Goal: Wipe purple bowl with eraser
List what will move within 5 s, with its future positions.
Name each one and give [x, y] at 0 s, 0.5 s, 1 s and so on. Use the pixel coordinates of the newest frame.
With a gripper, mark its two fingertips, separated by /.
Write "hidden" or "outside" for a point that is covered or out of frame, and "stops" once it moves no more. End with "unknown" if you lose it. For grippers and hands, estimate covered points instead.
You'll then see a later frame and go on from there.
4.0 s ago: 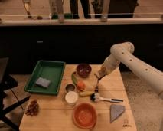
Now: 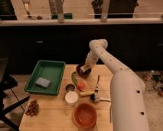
robot's right gripper: [88, 67]/[88, 66] [88, 67]/[87, 66] [88, 67]/[88, 66] [88, 67]/[88, 66] [87, 66]/[86, 66] [87, 67]/[86, 67] [87, 67]/[86, 67] [85, 67]/[84, 67] [85, 67]/[85, 67] [88, 67]/[87, 67] [86, 66]/[85, 66]

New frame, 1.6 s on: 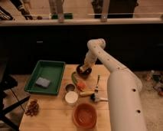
robot's right gripper: [88, 66]/[87, 66] [87, 66]/[86, 66] [87, 67]/[86, 67] [87, 67]/[86, 67] [84, 67]/[84, 67] [86, 68]/[85, 67] [87, 67]/[87, 66] [85, 67]/[84, 66] [86, 67]/[85, 67] [88, 67]/[87, 67] [87, 66]/[87, 66]

